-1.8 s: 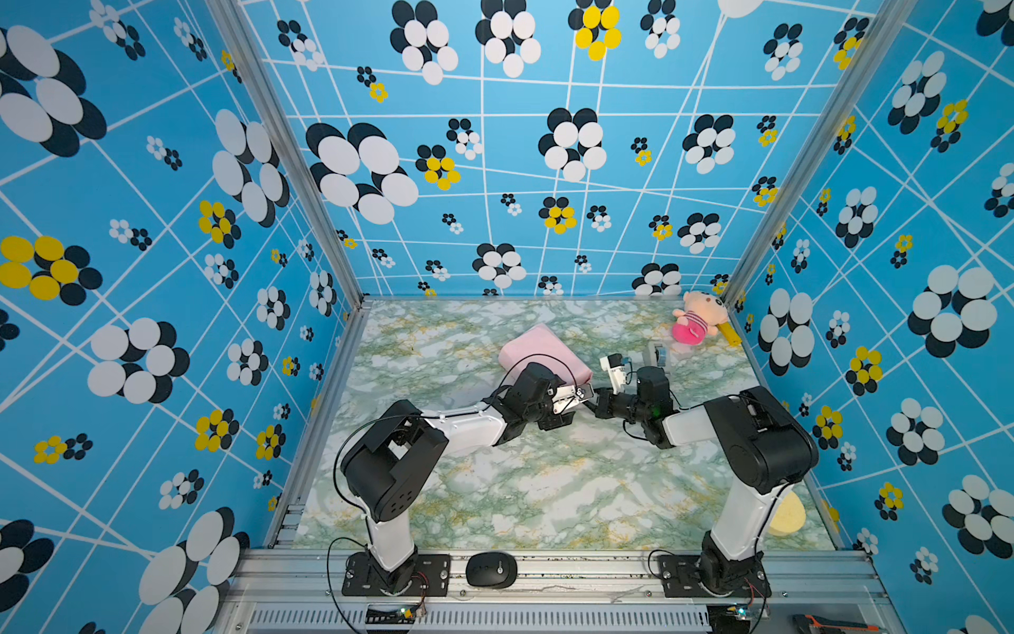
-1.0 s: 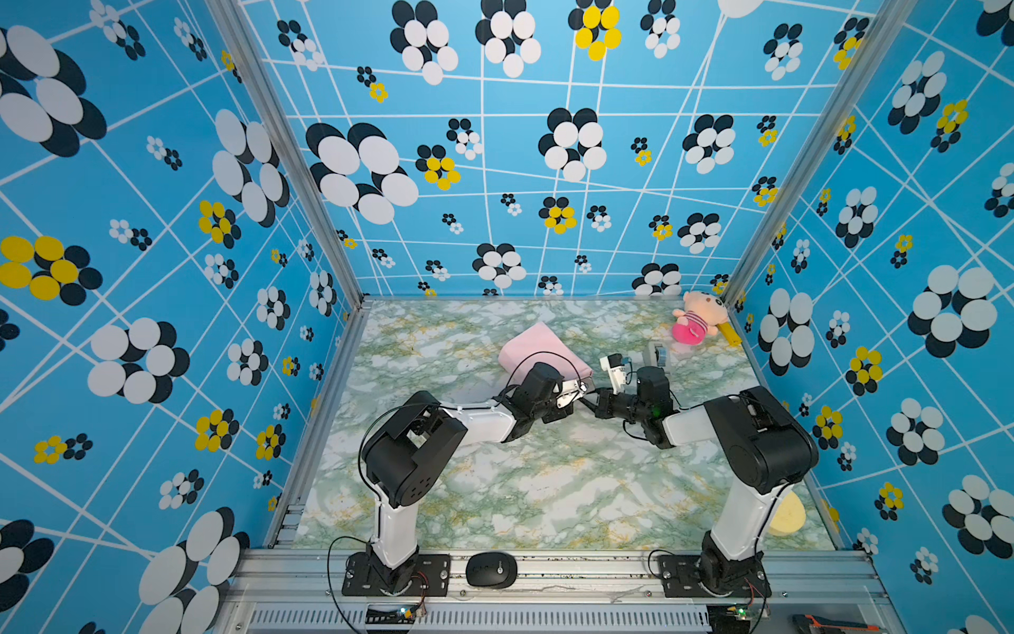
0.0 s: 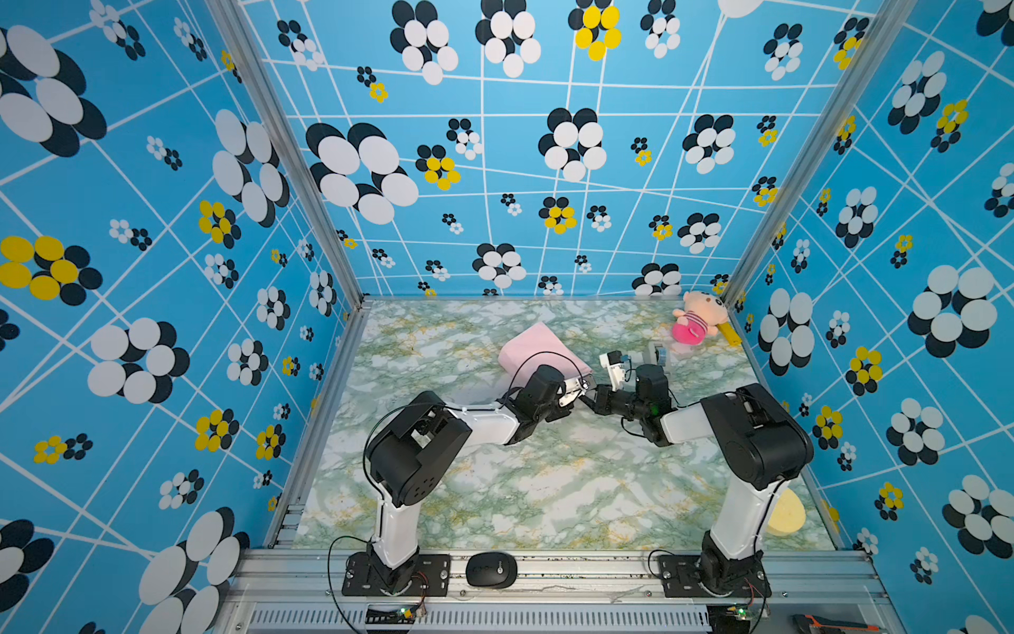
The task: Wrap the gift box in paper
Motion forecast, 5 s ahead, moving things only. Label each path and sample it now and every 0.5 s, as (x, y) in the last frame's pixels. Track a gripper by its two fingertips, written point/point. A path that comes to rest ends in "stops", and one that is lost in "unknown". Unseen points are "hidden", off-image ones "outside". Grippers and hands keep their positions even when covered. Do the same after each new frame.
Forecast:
robot's right gripper: (574, 392)/(577, 391) (574, 398)/(579, 399) (581, 408)/(590, 410) (595, 399)/(602, 401) (593, 382)/(597, 385) (586, 387)/(587, 388) (578, 392)/(578, 392) (574, 386)/(574, 386) (579, 392)/(579, 392) (574, 380)/(574, 380) (581, 385)/(582, 386)

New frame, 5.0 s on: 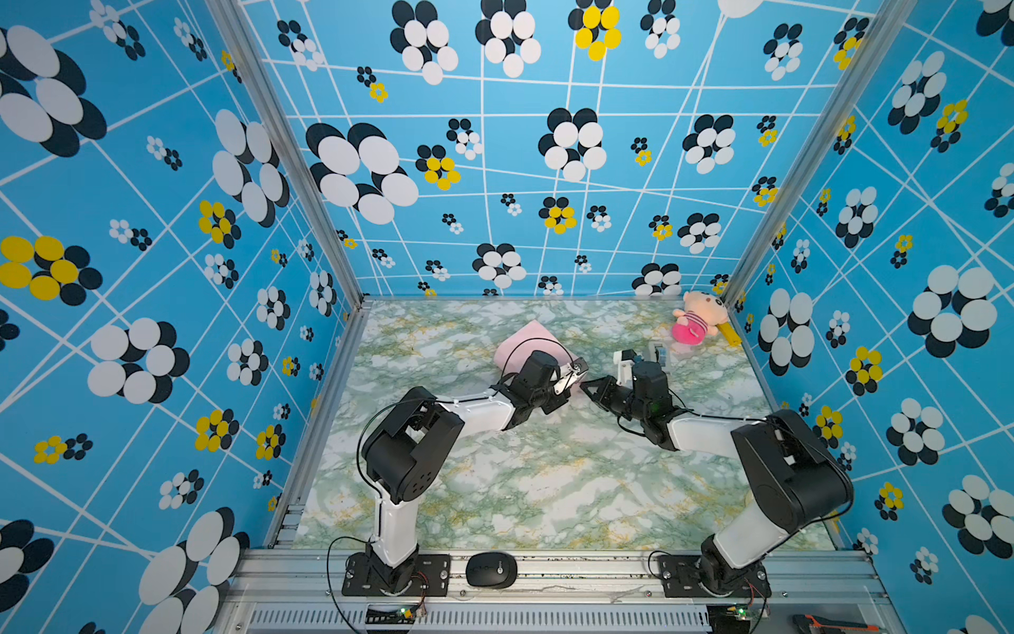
gift box wrapped in pink paper: (540, 366) (539, 366) (539, 366) (539, 366) (539, 366) (539, 374) (539, 374) (537, 374) (545, 366) (550, 375) (554, 389)
robot's left gripper: (559, 375)/(568, 388) (560, 375)/(568, 388) (559, 375)/(568, 388) (523, 347)/(550, 363) (496, 396)/(524, 388) (496, 396)/(520, 383) (507, 385)/(527, 371) (516, 391)/(533, 380) (523, 384)/(540, 378) (527, 389)/(547, 395) (521, 411)/(548, 425)
robot's right gripper: (581, 385)/(582, 386) (576, 395)/(576, 395) (572, 381)/(573, 382) (584, 344)/(601, 349) (562, 357)/(579, 360) (563, 379)/(580, 385) (554, 371)/(571, 378) (552, 380)/(564, 385) (561, 379)/(569, 381) (568, 397)/(574, 395) (568, 421)/(582, 413)

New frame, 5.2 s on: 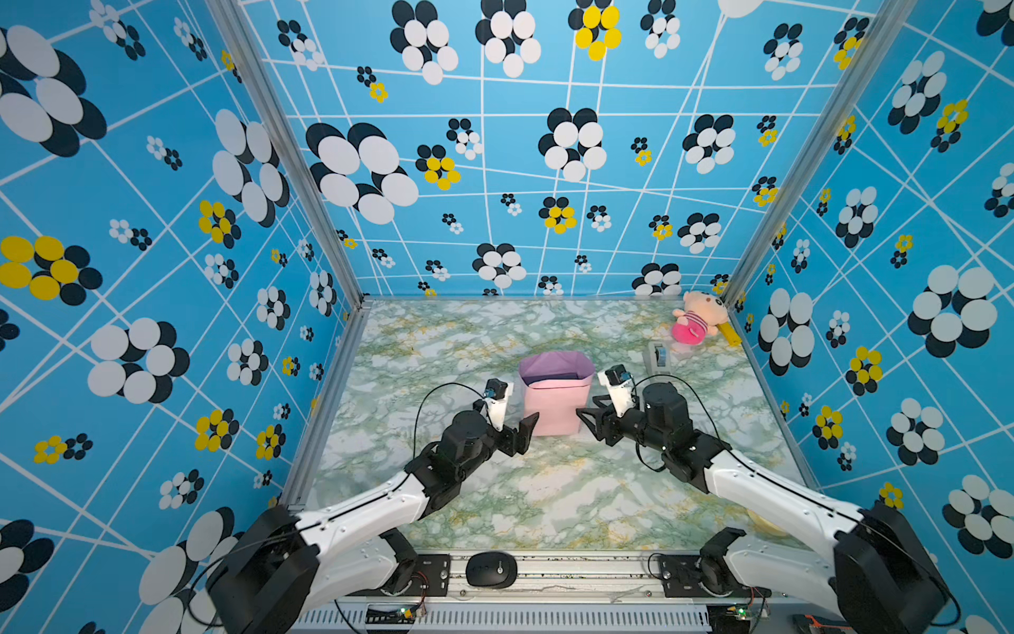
robot's left gripper: (507, 400)/(537, 415) (491, 361)/(524, 369) (493, 372)/(525, 377) (490, 378)/(521, 381) (493, 383)/(522, 387) (504, 391)/(531, 409) (521, 382)/(546, 397) (521, 384)/(542, 393) stops
robot's right gripper: (577, 411)/(593, 400) (581, 359)/(606, 355) (563, 375)/(590, 372) (556, 393)/(581, 390) (559, 393)/(583, 390) (572, 364)/(597, 362) (579, 397)/(598, 386) (570, 394)/(584, 386) (571, 387)/(579, 382) (573, 387)/(584, 383) (582, 388)/(591, 385)

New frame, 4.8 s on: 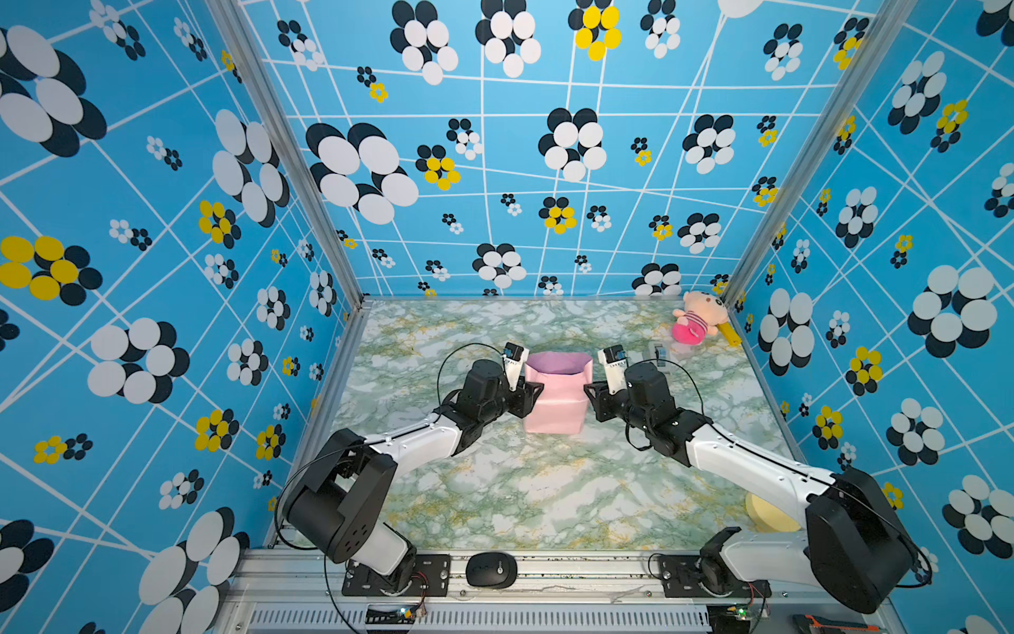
robot's right gripper: (585, 387)/(593, 385) (580, 388)/(584, 386) (581, 389)/(584, 388) (577, 390)/(581, 389) (566, 394)/(572, 392) (555, 391)/(560, 389) (565, 381)/(567, 382) (558, 385)/(559, 385) stops

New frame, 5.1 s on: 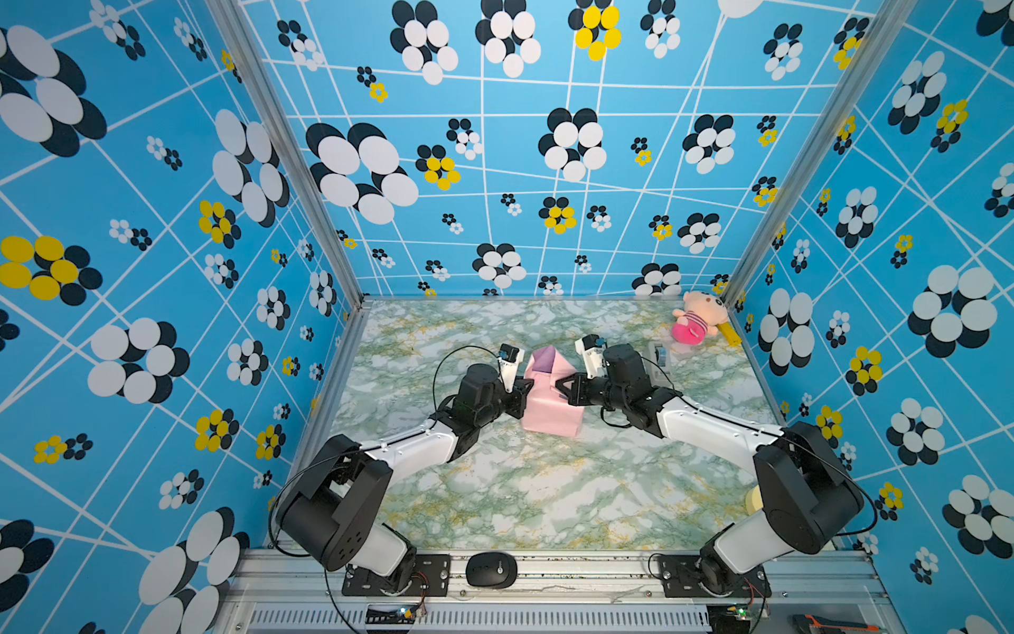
robot's left gripper: (529, 380)/(534, 382) (537, 387)/(539, 388) (536, 381)/(540, 384) (545, 372)/(547, 374) (544, 379)/(546, 380) (543, 379)/(545, 380) (542, 379)/(545, 381) (521, 351)/(538, 360) (551, 336)/(559, 339) (559, 361)/(564, 363) (550, 373)/(556, 376)

